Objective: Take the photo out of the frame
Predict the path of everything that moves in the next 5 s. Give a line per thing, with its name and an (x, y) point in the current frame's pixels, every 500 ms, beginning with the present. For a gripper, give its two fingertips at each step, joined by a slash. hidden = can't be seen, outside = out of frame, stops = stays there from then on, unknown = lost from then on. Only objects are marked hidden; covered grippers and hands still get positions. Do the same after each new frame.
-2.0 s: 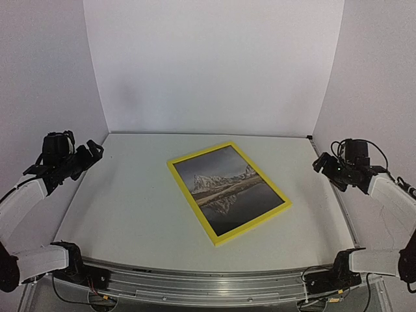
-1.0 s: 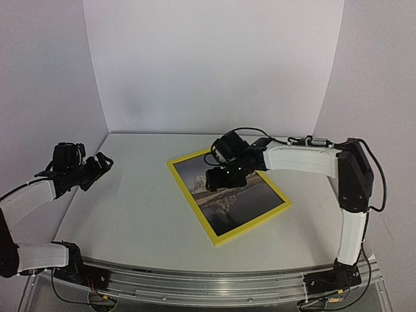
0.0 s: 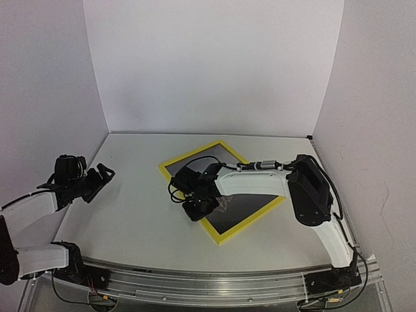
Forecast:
yellow picture frame: (220, 185) (216, 187) (210, 186) (208, 185) (214, 179) (214, 176) (214, 175) (214, 174) (214, 169) (214, 160) (222, 153)
robot's left gripper: (98, 187)/(113, 172) (125, 193)/(135, 177) (151, 196)/(160, 179) (165, 186)/(168, 178) (173, 172)/(175, 167) (170, 166)/(173, 161) (169, 164)/(172, 159) (170, 162)/(173, 157) (166, 161)/(182, 141) (143, 112)/(160, 91) (139, 124)/(161, 108)
robot's right gripper: (196, 215)/(199, 213) (191, 217)/(195, 215) (184, 214)/(187, 212) (181, 213)/(185, 212) (175, 209)/(192, 195) (180, 192)/(187, 179) (183, 188)/(190, 171) (189, 188)/(194, 173) (193, 176)/(195, 171) (206, 148)/(210, 144) (220, 126)/(226, 126)

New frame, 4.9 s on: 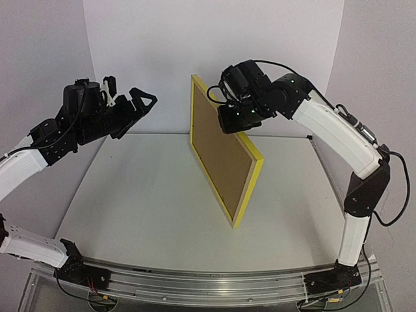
yellow picture frame: (220, 146) (226, 172) (231, 191) (228, 207) (227, 210) (226, 210) (224, 214) stops
robot's left gripper: (135, 117)/(155, 99) (139, 147)/(158, 132) (156, 176)/(174, 165) (166, 191)/(183, 183) (183, 189)/(197, 187) (187, 190)/(191, 190) (185, 194)/(189, 194) stops
robot's right gripper: (221, 125)/(227, 123) (248, 147)/(252, 149) (266, 178)/(269, 182) (267, 211)/(277, 219) (259, 190)/(276, 198) (225, 181)/(241, 180) (206, 186)/(218, 179) (198, 184)/(208, 176) (196, 182)/(205, 174) (196, 181)/(202, 175) (196, 180)/(202, 176)

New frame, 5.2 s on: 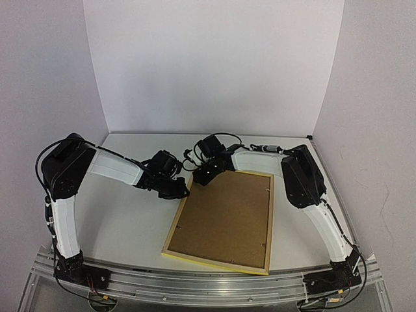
robot's right gripper: (196, 180)/(202, 175) (199, 177)/(201, 170) (204, 178)/(208, 171) (195, 183)/(200, 177) (197, 181)/(202, 176) (196, 183)/(201, 179) (193, 188)/(196, 184) (192, 194)/(193, 192) (196, 185)/(204, 182) (196, 185)/(209, 178) (198, 179)/(214, 177)

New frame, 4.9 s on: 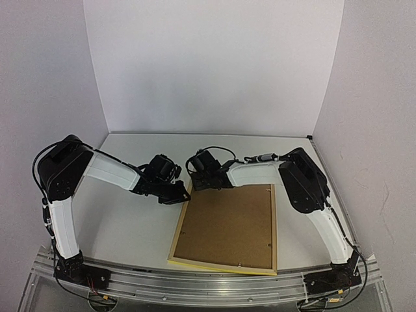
robot's left gripper: (186, 200)/(189, 200) (186, 200)/(189, 200) (186, 200)/(189, 200) (185, 201)/(188, 200) (185, 201)/(189, 200) (187, 201)/(190, 200) (186, 201)/(190, 200) (183, 200)/(187, 199) (182, 205)/(185, 203) (176, 209)/(179, 207) (176, 209)/(179, 207)
robot's right gripper: (197, 181)/(213, 177) (199, 177)/(215, 176) (205, 169)/(222, 168) (241, 193)/(259, 194) (255, 212)/(273, 211) (189, 240)/(199, 227) (183, 237)/(192, 224) (182, 226)/(193, 219) (193, 214)/(208, 210) (242, 188)/(259, 188) (260, 212)/(272, 213)

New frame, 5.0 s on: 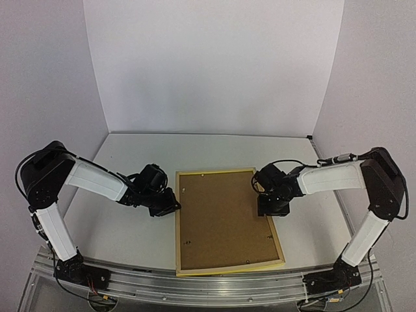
yellow picture frame: (222, 218) (218, 209) (214, 210) (220, 214) (224, 214) (228, 214) (224, 214) (223, 216) (223, 216) (222, 215) (220, 212)
robot's left gripper: (176, 209)/(179, 207) (161, 210)/(182, 202) (142, 187)/(164, 181) (154, 197)/(170, 194) (166, 195)/(177, 192) (174, 190)/(176, 189) (165, 194)/(168, 194) (164, 198)/(167, 197) stops
robot's right gripper: (259, 212)/(273, 212) (261, 202)/(263, 202) (240, 182)/(241, 181) (233, 183)/(233, 181) (233, 183)/(233, 182) (235, 182)/(236, 172) (229, 131)/(249, 123) (178, 217)/(191, 197) (170, 231)/(179, 212) (167, 228)/(179, 211) (170, 223)/(186, 212)

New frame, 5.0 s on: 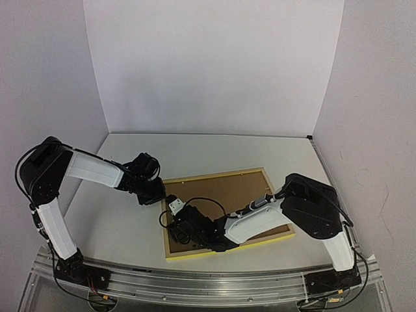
yellow picture frame: (220, 212) (220, 208) (221, 213) (222, 217) (222, 217) (222, 217) (220, 214) (212, 206) (206, 201) stops
robot's left gripper: (162, 199)/(165, 197) (161, 200)/(164, 198) (161, 207)/(164, 205) (155, 192)/(178, 188) (185, 180)/(201, 184) (191, 185)/(199, 188) (187, 185)/(191, 187) (165, 206)/(169, 206) (161, 214)/(167, 213) (157, 197)/(173, 195) (154, 197)/(165, 196)
robot's right gripper: (170, 223)/(186, 212) (176, 217)/(194, 208) (185, 197)/(206, 192) (224, 191)/(248, 191) (269, 228)/(292, 238) (265, 228)/(284, 236) (272, 225)/(280, 229) (257, 186)/(260, 187) (236, 170)/(241, 169) (220, 177)/(239, 168) (171, 236)/(179, 217)

